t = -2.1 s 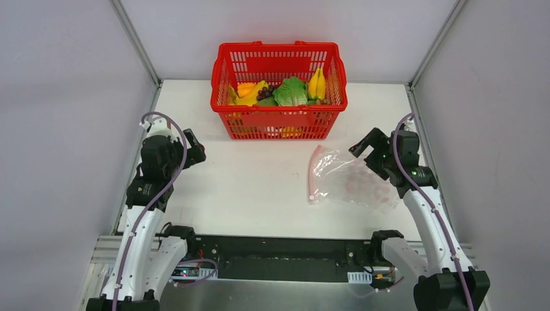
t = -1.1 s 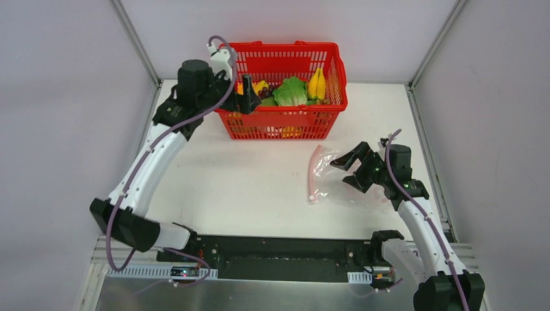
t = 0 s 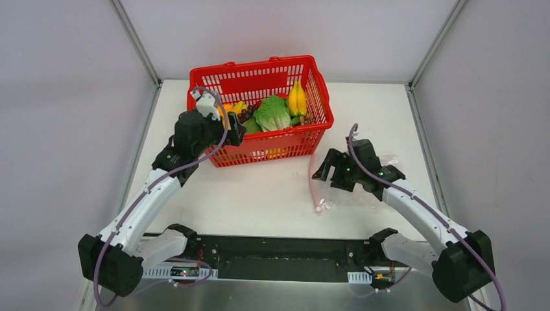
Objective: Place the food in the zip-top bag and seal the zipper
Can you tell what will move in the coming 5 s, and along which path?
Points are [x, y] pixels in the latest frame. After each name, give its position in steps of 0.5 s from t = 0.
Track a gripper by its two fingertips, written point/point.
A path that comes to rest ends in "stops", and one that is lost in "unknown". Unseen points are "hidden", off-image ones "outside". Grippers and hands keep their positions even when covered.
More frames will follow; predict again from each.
red plastic basket: [260, 110] [252, 116] [249, 119] [246, 122] stops
green lettuce head: [272, 115] [265, 120] [264, 123] [261, 126] stops
robot's left gripper: [221, 128]/[243, 131] [213, 139]/[236, 138] [208, 137]/[233, 138] [206, 141]/[231, 144] [213, 142]/[237, 144] [206, 133]/[230, 138] [240, 163]/[258, 176] [281, 181]/[301, 191] [304, 182]/[319, 186] [321, 180]/[321, 181] [330, 172]/[330, 172]
robot's right gripper: [314, 176]/[330, 183] [311, 184]/[326, 186] [310, 185]/[324, 185] [310, 185]/[322, 185] [309, 185]/[321, 185] [316, 184]/[316, 184] [313, 176]/[313, 176] [318, 181]/[318, 181] [323, 184]/[323, 184] [332, 182]/[332, 182] [338, 177]/[345, 179]

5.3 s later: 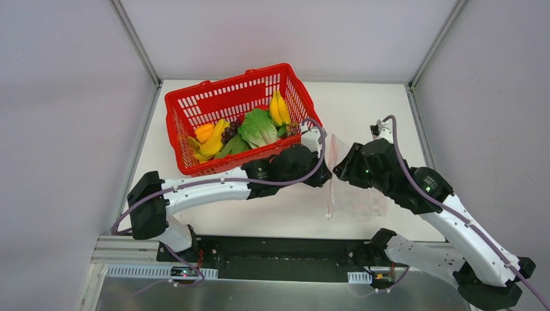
clear zip-top bag with pink zipper: [358, 181] [358, 180] [358, 182] [351, 182] [350, 184] [357, 182] [356, 180] [346, 185] [358, 184] [357, 180] [354, 179]
robot's left gripper: [332, 174]/[332, 174] [334, 175]/[334, 175] [331, 176]/[331, 176] [317, 168]/[317, 168] [314, 163]/[314, 163] [309, 163]/[328, 172] [316, 163]/[335, 173] [316, 158]/[317, 158] [315, 153]/[331, 160] [309, 148]/[331, 161] [233, 123]/[260, 125]
robot's right gripper: [335, 169]/[345, 172] [335, 163]/[341, 165] [337, 168]/[341, 169] [346, 173]/[346, 173] [355, 179]/[355, 179] [352, 170]/[352, 170] [344, 169]/[345, 169] [354, 176]/[354, 176] [357, 174]/[357, 174] [347, 163]/[347, 163] [344, 166]/[344, 166]

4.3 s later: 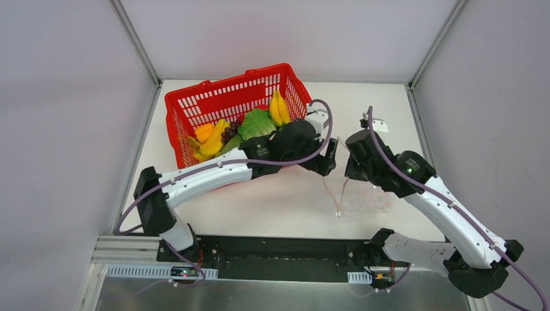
clear zip-top bag with pink zipper: [358, 180] [355, 179] [353, 179] [351, 179] [350, 179] [350, 179] [347, 178] [343, 175] stops
green lettuce head: [258, 129] [258, 129] [258, 129] [259, 129] [259, 130] [250, 130] [246, 126] [261, 127] [285, 132] [306, 138] [304, 139]
robot's left gripper: [315, 153]/[335, 164] [267, 127]/[293, 136] [227, 124]/[252, 115] [242, 131]/[260, 114] [253, 129]/[261, 122] [245, 119]/[245, 118] [227, 104]/[227, 103] [258, 112]/[259, 111] [288, 121]/[289, 120] [302, 124]/[302, 123] [295, 126]/[296, 125]
robot's right gripper: [349, 166]/[349, 166] [344, 164]/[344, 164] [341, 167]/[341, 167] [340, 166]/[340, 166] [337, 166]/[338, 166] [337, 167]/[338, 167] [335, 165]/[336, 165] [331, 161]/[332, 161] [324, 158]/[325, 159] stops

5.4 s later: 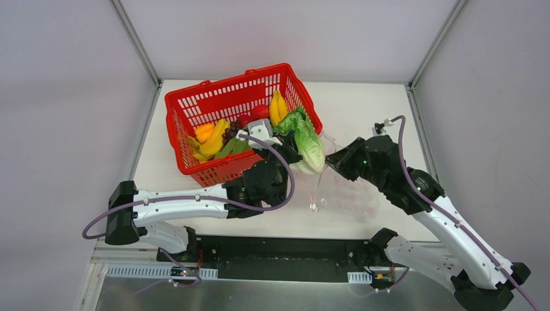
clear zip-top bag with pink zipper: [342, 178] [336, 180] [329, 182] [328, 182] [337, 174] [341, 171] [339, 173] [336, 178] [336, 179] [346, 175] [351, 185]
green lettuce head: [302, 140] [302, 140] [302, 140] [302, 137] [299, 146] [296, 150] [293, 148] [293, 149] [294, 154] [289, 170] [290, 181]
robot's left gripper: [289, 128]/[290, 128] [292, 132]/[293, 132] [296, 130]/[297, 129] [293, 124]/[294, 124] [292, 141]/[293, 141] [296, 128]/[297, 128] [287, 137]/[288, 137] [276, 146]/[296, 141] [276, 145]/[305, 147] [270, 153]/[298, 163] [263, 195]/[286, 200]
robot's right gripper: [324, 158]/[324, 158] [320, 157]/[320, 157] [313, 160]/[313, 160] [312, 156]/[312, 156] [317, 149]/[317, 149] [318, 148]/[318, 148] [314, 148]/[314, 148] [312, 154]/[312, 154] [310, 156]/[310, 156] [308, 156]/[308, 156] [307, 182]/[307, 182]

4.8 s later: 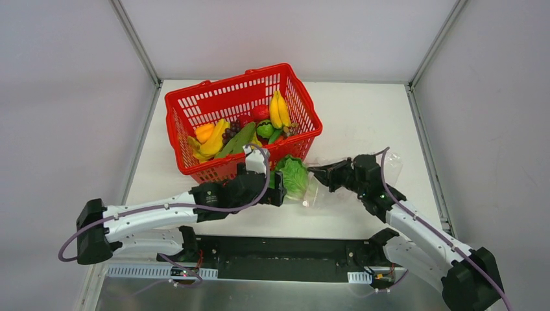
clear zip-top bag with pink zipper: [352, 180] [349, 193] [350, 194] [350, 196] [350, 199] [350, 201] [350, 201] [353, 193] [358, 180] [358, 177] [364, 180]
green lettuce head: [290, 179] [289, 185] [289, 185] [288, 184] [289, 183] [291, 182] [293, 181] [295, 187] [301, 194] stops
robot's left gripper: [261, 182]/[286, 189] [269, 194]/[292, 194] [267, 184]/[291, 193] [279, 185]/[286, 211] [290, 173]/[291, 199] [290, 172]/[290, 197] [293, 188]/[293, 189] [294, 190]/[294, 191] [299, 191]/[299, 192] [301, 189]/[302, 189] [306, 190]/[306, 190]
robot's right gripper: [308, 168]/[308, 168] [307, 185]/[307, 185] [307, 186]/[308, 187] [308, 187]/[309, 188] [308, 188]/[309, 189] [308, 188]/[309, 189] [308, 187]/[309, 188] [308, 183]/[308, 184] [313, 179]/[313, 180] [314, 186]/[317, 188] [324, 189]/[337, 195]

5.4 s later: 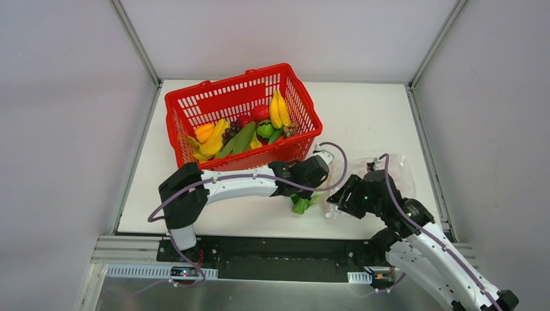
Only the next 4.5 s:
clear zip-top bag with pink zipper: [369, 183] [370, 183] [370, 185] [366, 198] [366, 202] [366, 203] [365, 204] [364, 206] [366, 200] [368, 198]
green lettuce head: [308, 194] [308, 193] [309, 193] [310, 195] [311, 196] [313, 197] [312, 198] [312, 197] [311, 198] [315, 204]
robot's left gripper: [309, 190]/[310, 190] [311, 189]/[312, 190] [313, 191]/[313, 191] [314, 192]/[314, 192] [315, 200]/[315, 201] [315, 200]/[315, 200] [315, 200]/[315, 200] [315, 200]/[315, 200] [314, 201]/[315, 201] [315, 202]/[320, 209]
robot's right gripper: [328, 200]/[338, 206] [327, 201]/[333, 204] [330, 202]/[330, 202] [317, 204]/[317, 204] [318, 203]/[329, 206] [338, 186]/[344, 190] [343, 170]/[351, 177] [333, 177]/[337, 179] [330, 177]/[330, 177] [325, 182]/[325, 182]

